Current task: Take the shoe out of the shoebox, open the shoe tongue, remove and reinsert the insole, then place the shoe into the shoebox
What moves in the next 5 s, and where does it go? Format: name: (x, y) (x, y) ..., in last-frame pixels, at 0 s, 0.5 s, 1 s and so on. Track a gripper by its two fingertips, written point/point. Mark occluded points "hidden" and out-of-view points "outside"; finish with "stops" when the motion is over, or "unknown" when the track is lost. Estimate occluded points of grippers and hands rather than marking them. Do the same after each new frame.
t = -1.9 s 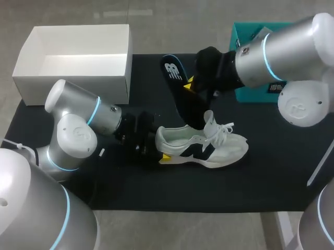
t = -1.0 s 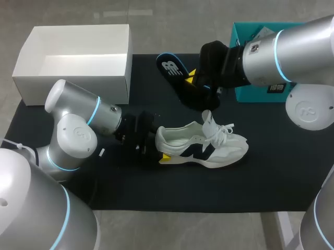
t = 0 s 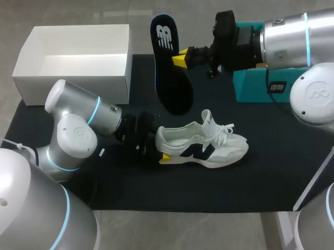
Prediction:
black and blue insole: (171, 67) (178, 91) (184, 107) (187, 112) (191, 113) stops
robot's left gripper: (169, 141)/(170, 158) (169, 141)/(170, 158) (169, 141)/(170, 158) (169, 141)/(170, 158) (169, 141)/(170, 158) (169, 141)/(170, 158) (168, 141)/(170, 160) (164, 137)/(166, 157) (160, 133)/(162, 153) (155, 129)/(157, 149) (153, 122)/(154, 143)
robot's right gripper: (173, 61)/(173, 61) (182, 86)/(182, 85) (187, 101)/(188, 101) (190, 103)/(190, 103) (196, 104)/(196, 103) stops

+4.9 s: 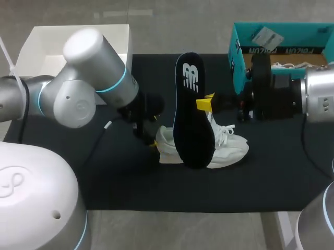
robot's left gripper: (154, 123)/(155, 144) (148, 117)/(151, 139) (147, 118)/(149, 140) (147, 118)/(149, 140) (147, 121)/(146, 144) (157, 114)/(155, 138) (156, 111)/(155, 133) (156, 111)/(155, 133) (156, 111)/(155, 133) (165, 109)/(163, 132) (186, 113)/(187, 134)

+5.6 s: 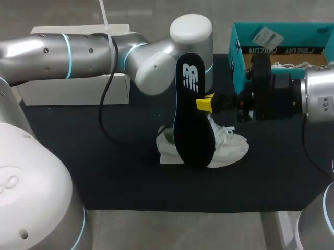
white sneaker: (202, 146) (200, 144) (196, 131) (192, 122) (190, 121) (188, 120) (189, 121) (193, 122) hidden hidden (194, 123)
black and blue insole: (193, 114) (193, 114) (193, 114) (193, 114) (193, 114) (193, 114) (193, 114) (193, 114) (193, 114) (193, 114) (202, 99)
robot's left gripper: (199, 124)/(199, 133) (195, 131)/(195, 131) (193, 123)/(193, 123) (190, 113)/(189, 113) (188, 106)/(188, 106) (190, 109)/(189, 109) (196, 113)/(196, 113) (198, 111)/(198, 111) (200, 116)/(198, 116) (217, 102)/(196, 102) (221, 73)/(195, 77)
robot's right gripper: (197, 106)/(197, 106) (197, 106)/(197, 106) (197, 106)/(197, 106) (197, 106)/(197, 106) (197, 106)/(197, 106) (197, 106)/(197, 106) (197, 106)/(197, 106) (197, 106)/(197, 106) (197, 106)/(197, 106) (197, 106)/(197, 106) (206, 94)/(206, 94)

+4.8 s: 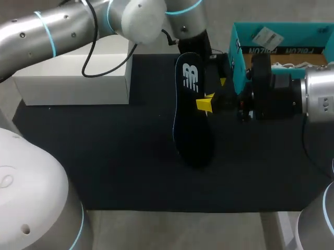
black and blue insole: (193, 114) (212, 78) (220, 61) (228, 57) (241, 51) (237, 49) (229, 50) (224, 52) (223, 51) (221, 51) (212, 43)
robot's left gripper: (221, 85)/(195, 87) (216, 59)/(192, 67) (206, 54)/(185, 62) (208, 33)/(189, 49) (201, 32)/(187, 53) (211, 36)/(200, 57) (214, 40)/(207, 61) (221, 50)/(216, 66) (222, 59)/(220, 63) (219, 61)/(219, 62) (210, 50)/(210, 51)
robot's right gripper: (197, 106)/(197, 106) (224, 63)/(225, 63) (229, 53)/(229, 53) (235, 46)/(235, 46) (255, 35)/(255, 36) (245, 31)/(245, 32) (233, 35)/(233, 35) (228, 35)/(228, 36) (225, 36)/(226, 37) (224, 31)/(225, 36) (238, 24)/(238, 42)

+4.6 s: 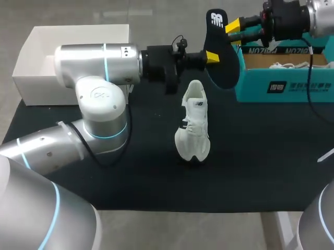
black and blue insole: (221, 51) (210, 41) (206, 40) (207, 37) (205, 34) (204, 34) (207, 45) (205, 47) (202, 50) (203, 52) (206, 54)
robot's left gripper: (218, 60)/(218, 61) (207, 47)/(207, 48) (201, 41)/(201, 42) (202, 36)/(202, 37) (200, 31)/(200, 32) (199, 23)/(199, 24) (205, 33)/(205, 34) (201, 33)/(201, 33) (196, 34)/(196, 33) (201, 41)/(201, 40) (201, 38)/(201, 37)
robot's right gripper: (225, 32)/(227, 39) (239, 25)/(239, 43) (236, 32)/(236, 50) (235, 37)/(235, 55) (235, 39)/(235, 57) (234, 39)/(234, 57) (231, 39)/(231, 57) (231, 41)/(231, 59) (232, 39)/(232, 56) (233, 27)/(237, 40) (233, 25)/(244, 35)

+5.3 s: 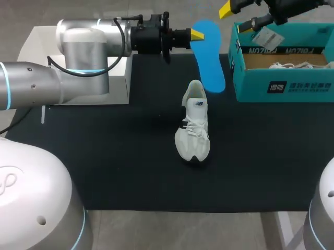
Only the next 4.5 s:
robot's right gripper: (219, 17)/(236, 30) (210, 23)/(237, 33) (207, 28)/(240, 31) (196, 33)/(230, 28) (189, 37)/(222, 33) (190, 37)/(224, 34) (189, 39)/(223, 37) (214, 38)/(244, 42) (227, 36)/(249, 47) (230, 39)/(243, 55)

